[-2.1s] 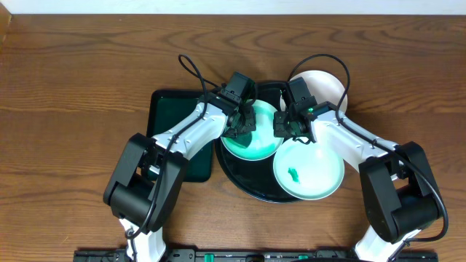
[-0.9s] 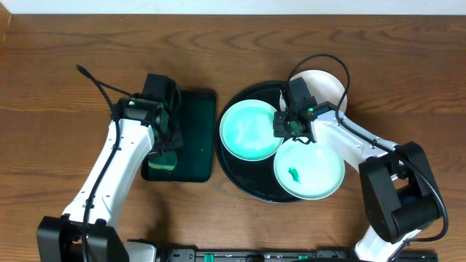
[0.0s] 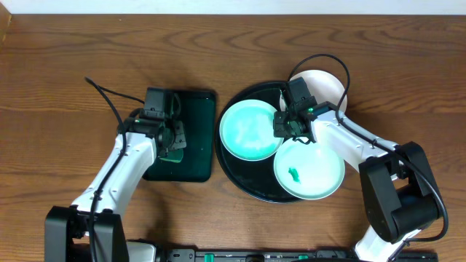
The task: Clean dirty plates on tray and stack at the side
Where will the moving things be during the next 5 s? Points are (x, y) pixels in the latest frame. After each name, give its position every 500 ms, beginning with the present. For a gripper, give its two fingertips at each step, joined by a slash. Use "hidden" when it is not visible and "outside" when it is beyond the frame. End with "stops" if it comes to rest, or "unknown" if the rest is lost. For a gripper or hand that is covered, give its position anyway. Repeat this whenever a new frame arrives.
mint green plate: (251, 130) (251, 130) (251, 130) (251, 130) (251, 130) (251, 130) (251, 130) (252, 130) (253, 129) (257, 127) (261, 126)
robot's left gripper: (170, 139)/(171, 139) (171, 144)/(172, 143) (170, 144)/(173, 143) (159, 138)/(183, 134) (120, 114)/(147, 103) stops
robot's right gripper: (282, 127)/(282, 127) (282, 127)/(282, 127) (282, 127)/(282, 127) (281, 127)/(282, 127) (274, 128)/(283, 128) (273, 128)/(284, 129) (279, 128)/(281, 128) (283, 129)/(283, 129) (284, 125)/(284, 125) (287, 126)/(287, 126) (299, 125)/(299, 125)

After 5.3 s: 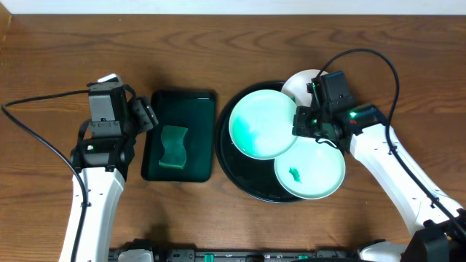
mint green plate: (263, 124) (239, 120) (215, 115) (200, 106) (195, 93) (185, 85) (180, 76) (175, 73) stops
robot's right gripper: (298, 124)/(298, 124) (285, 117)/(285, 117) (251, 114)/(251, 114) (230, 104)/(230, 104) (230, 85)/(230, 85) (216, 76)/(216, 76) (210, 65)/(210, 65) stops

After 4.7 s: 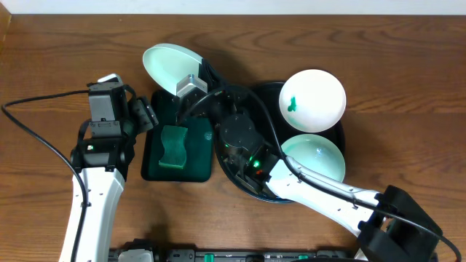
mint green plate: (175, 71) (177, 71) (179, 74) (191, 97) (196, 101) (238, 89) (315, 79) (356, 97) (389, 121) (380, 127) (376, 130)
robot's right gripper: (204, 62)/(204, 62) (207, 63)/(207, 63) (207, 64)/(207, 64) (219, 83)/(219, 83) (225, 90)/(225, 90) (271, 77)/(271, 77) (355, 79)/(355, 79) (423, 114)/(423, 114) (424, 135)/(424, 135) (409, 147)/(409, 147) (397, 142)/(407, 153)

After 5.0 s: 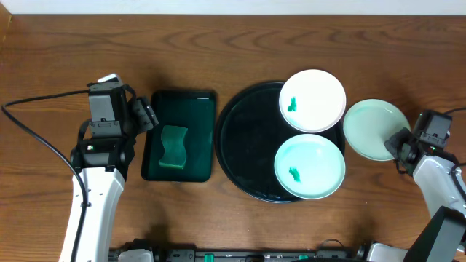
mint plate with green stain: (309, 167) (309, 167) (309, 167) (309, 167) (309, 167) (306, 167) (286, 164) (267, 138) (263, 140) stops
robot's right gripper: (397, 142)/(407, 153) (377, 136)/(398, 151) (333, 156)/(352, 159) (335, 166)/(351, 168) (333, 171)/(350, 174) (341, 173)/(341, 173) (318, 163)/(318, 163) (298, 147)/(298, 147) (291, 152)/(291, 152) (278, 135)/(296, 141) (283, 126)/(299, 125)

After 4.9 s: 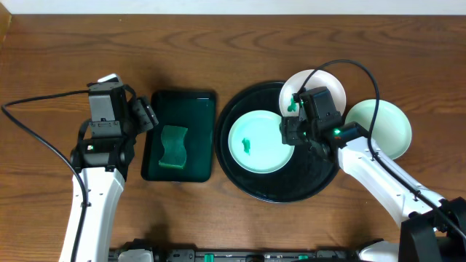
robot's left gripper: (116, 115)/(144, 103) (116, 115)/(144, 103) (116, 115)/(144, 103) (116, 115)/(144, 103) (116, 115)/(144, 103) (116, 115)/(144, 103) (116, 115)/(144, 103) (116, 115)/(144, 103) (116, 115)/(144, 103) (132, 127)/(158, 116) (156, 144)/(169, 139)
robot's right gripper: (281, 126)/(302, 125) (276, 128)/(307, 124) (287, 131)/(299, 129) (288, 134)/(299, 132) (286, 137)/(297, 135) (288, 136)/(299, 135) (288, 133)/(297, 132) (289, 135)/(295, 134) stops

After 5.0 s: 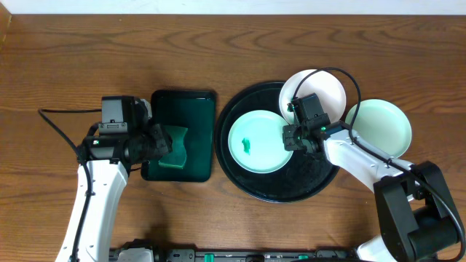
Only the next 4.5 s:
green sponge: (173, 147) (173, 147) (173, 147) (173, 147) (173, 148) (173, 148) (173, 148) (173, 148) (172, 143) (167, 126)
robot's left gripper: (156, 144)/(169, 139) (164, 150)/(178, 147) (165, 144)/(178, 141) (166, 142)/(177, 140) (168, 146)/(178, 144) (168, 147)/(180, 145) (169, 148)/(180, 146) (174, 147)/(175, 147) (172, 142)/(173, 142) (164, 126)/(165, 126)

